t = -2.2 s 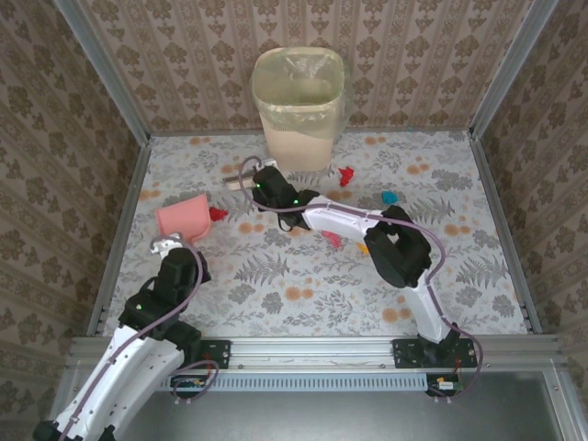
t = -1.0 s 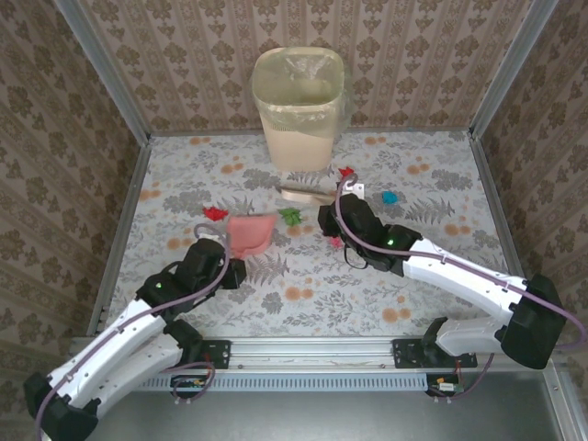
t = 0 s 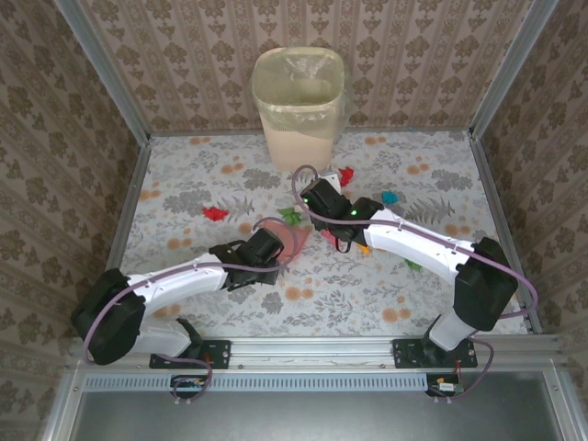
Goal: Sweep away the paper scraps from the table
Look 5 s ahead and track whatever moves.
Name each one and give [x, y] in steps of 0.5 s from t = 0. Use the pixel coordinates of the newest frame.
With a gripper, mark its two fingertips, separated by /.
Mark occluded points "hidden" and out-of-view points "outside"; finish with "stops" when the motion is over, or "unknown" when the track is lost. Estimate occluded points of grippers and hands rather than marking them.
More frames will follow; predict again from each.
pink dustpan: [284, 242] [281, 239] [280, 237] [280, 232] [291, 209] [304, 176] [316, 122] [319, 78] [319, 61] [316, 63] [319, 58]
beige hand brush: [320, 199] [308, 217] [320, 211] [353, 200] [380, 195] [393, 195] [383, 202] [378, 202] [375, 202] stops
green paper scrap: [290, 216] [280, 224] [276, 226] [277, 221] [286, 203] [295, 175] [300, 127] [300, 91] hidden hidden hidden
robot's left gripper: [265, 268]/[271, 269] [264, 262]/[271, 263] [262, 262]/[269, 264] [263, 261]/[270, 263] [270, 247]/[278, 249] [276, 215]/[285, 218] [292, 157]/[300, 158] [304, 107]/[310, 103] [307, 85]/[310, 78] [309, 90]/[310, 83] [314, 89]/[314, 82]
robot's right gripper: [323, 209]/[330, 207] [317, 222]/[324, 219] [324, 221]/[330, 218] [358, 223]/[366, 221] [400, 214]/[408, 215] [399, 219]/[406, 221] [387, 223]/[394, 224] [384, 224]/[391, 225] stops

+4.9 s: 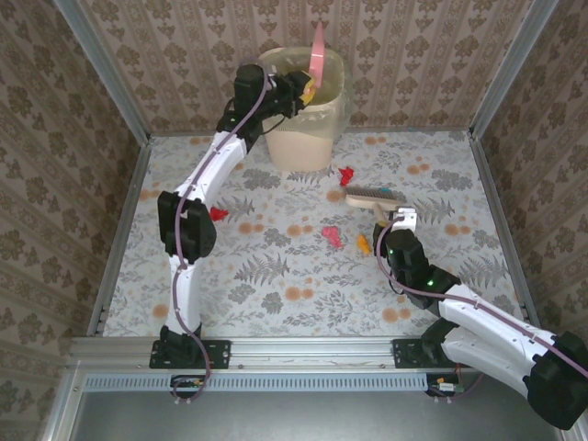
pink dustpan: [317, 60] [326, 51] [335, 41] [311, 92] [278, 158] [246, 223] [222, 224] [197, 224] [173, 224] [183, 224] [207, 225]
beige hand brush: [373, 201] [373, 201] [374, 200] [367, 201] [357, 201] [348, 201] [305, 209] [261, 216] [218, 223] [261, 219] [291, 213]
red paper scrap: [215, 213] [215, 213] [215, 213] [215, 213] [215, 213] [215, 213] [211, 213] [207, 214] [203, 214] [250, 205] [280, 206]
robot's left gripper: [313, 87]/[313, 80] [316, 85]/[317, 78] [324, 78]/[325, 71] [312, 131]/[316, 127] [249, 209]/[255, 208] [232, 256]/[239, 255] [202, 256]/[210, 255] [186, 263]/[194, 261] [180, 265]/[187, 262] [184, 264]/[192, 261] [206, 262]/[214, 260]
robot's right gripper: [381, 223]/[389, 224] [381, 223]/[389, 223] [382, 223]/[389, 224] [380, 223]/[387, 224] [377, 225]/[384, 225] [369, 226]/[376, 226] [314, 216]/[321, 213] [249, 209]/[255, 206] [239, 229]/[244, 224] [280, 231]/[285, 226] [316, 217]/[323, 215]

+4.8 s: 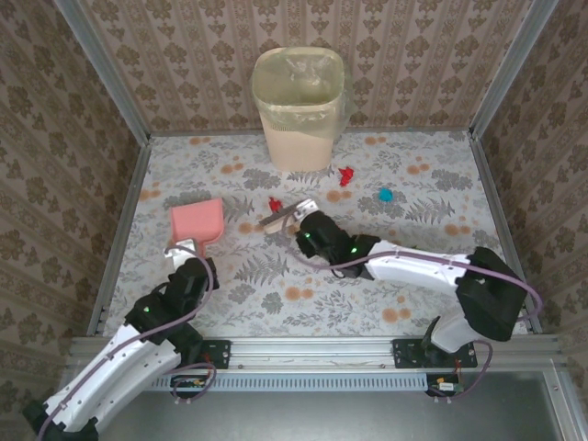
pink dustpan: [198, 223] [222, 229] [266, 245] [273, 242] [270, 241] [269, 240] [267, 239] [268, 235] [269, 229] [275, 213] [293, 155]
beige hand brush: [285, 218] [300, 207] [306, 190] [303, 199] [295, 220] [292, 223] [289, 226] [311, 217] [350, 201] [381, 188] [380, 189]
red paper scrap: [275, 205] [288, 207] [288, 207] [285, 207] [270, 222] [269, 230] [269, 238] [268, 238] [269, 233] [272, 218] [286, 162]
robot's left gripper: [198, 262]/[205, 260] [217, 262]/[224, 261] [248, 272]/[255, 273] [255, 269]/[262, 271] [253, 266]/[260, 267] [251, 265]/[258, 266] [251, 264]/[258, 266] [250, 263]/[257, 264] [249, 261]/[256, 262] [255, 250]/[262, 252] [282, 197]/[291, 199]
robot's right gripper: [302, 229]/[308, 226] [324, 214]/[331, 214] [321, 192]/[328, 192] [311, 198]/[318, 197] [304, 216]/[311, 213] [309, 211]/[316, 207] [290, 215]/[296, 211] [314, 218]/[320, 215] [367, 213]/[374, 212] [383, 213]/[390, 214] [382, 214]/[389, 214]

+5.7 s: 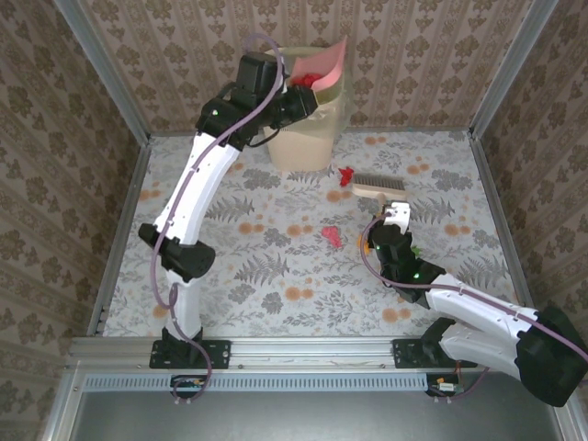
pink dustpan: [320, 71] [317, 68] [323, 57] [325, 49] [326, 42] [327, 40] [308, 103] [288, 166] [274, 214] [274, 239] [284, 252]
beige hand brush: [379, 189] [378, 191] [377, 193] [377, 193] [377, 194] [377, 194] [381, 191] [385, 189] [388, 191] [398, 187] [383, 193]
robot's left gripper: [305, 106]/[312, 103] [306, 99]/[310, 93] [314, 88]/[317, 82] [320, 81]/[321, 74] [320, 75]/[320, 68] [319, 79]/[320, 73] [312, 140]/[316, 138] [279, 204]/[285, 204] [255, 247]/[262, 248] [251, 272]/[258, 274] [258, 277]/[265, 280]
robot's right gripper: [381, 215]/[389, 216] [380, 216]/[387, 217] [379, 217]/[386, 218] [378, 217]/[385, 217] [378, 217]/[385, 217] [378, 217]/[385, 218] [382, 216]/[389, 217] [386, 213]/[394, 214] [389, 214]/[396, 215] [397, 214]/[404, 216] [396, 200]/[403, 205]

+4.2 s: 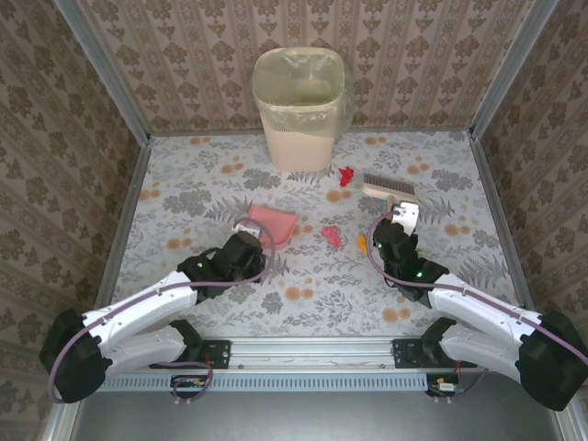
pink dustpan: [270, 228] [277, 245] [288, 255] [297, 257] [304, 258] [306, 256] [306, 255] [305, 255] [304, 254] [302, 245] [305, 213]
beige hand brush: [390, 192] [402, 184] [373, 198] [354, 206] [336, 213] [322, 227] [319, 235] [351, 221] [383, 206] [402, 197] [399, 196]
pink paper scrap: [331, 236] [331, 236] [331, 236] [331, 236] [331, 236] [321, 244] [310, 256] [309, 256] [308, 256] [306, 249] [303, 221]
robot's left gripper: [252, 257]/[259, 258] [254, 274]/[260, 276] [264, 281]/[270, 284] [276, 285]/[282, 288] [277, 285]/[283, 289] [279, 284]/[285, 288] [279, 284]/[285, 288] [279, 284]/[285, 288] [277, 282]/[283, 286] [275, 277]/[281, 281] [278, 249]/[285, 252]
robot's right gripper: [389, 215]/[397, 217] [403, 203]/[410, 207] [382, 206]/[389, 210] [354, 209]/[361, 213] [344, 216]/[350, 221] [334, 227]/[340, 232] [330, 241]/[335, 246] [347, 229]/[352, 235] [390, 210]/[398, 213] [400, 223]/[408, 225] [400, 224]/[408, 225]

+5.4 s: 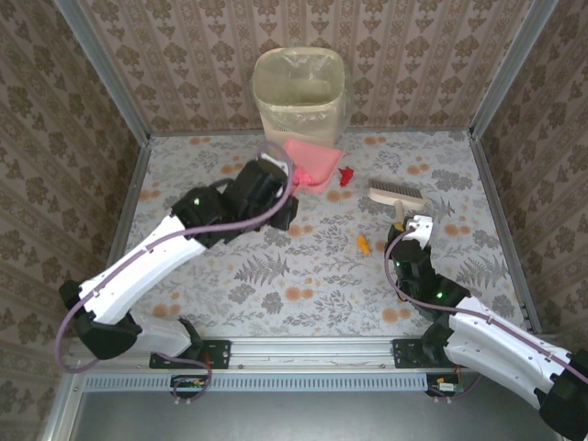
pink dustpan: [311, 167] [311, 98] [318, 70] [326, 47] [325, 40] [323, 51] [320, 49] [325, 44] [339, 81] [322, 149] [306, 218]
pink paper scrap: [301, 177] [296, 109] [304, 81] [313, 62] hidden hidden hidden hidden hidden hidden hidden
robot's left gripper: [283, 202]/[291, 205] [289, 132]/[298, 132] [306, 106]/[312, 103] [317, 86]/[321, 80] [322, 77]/[323, 70] [324, 87]/[323, 80] [322, 82]/[321, 75] [322, 72]/[321, 65] [331, 127]/[333, 122] [299, 203]/[306, 203] [282, 248]/[289, 250]

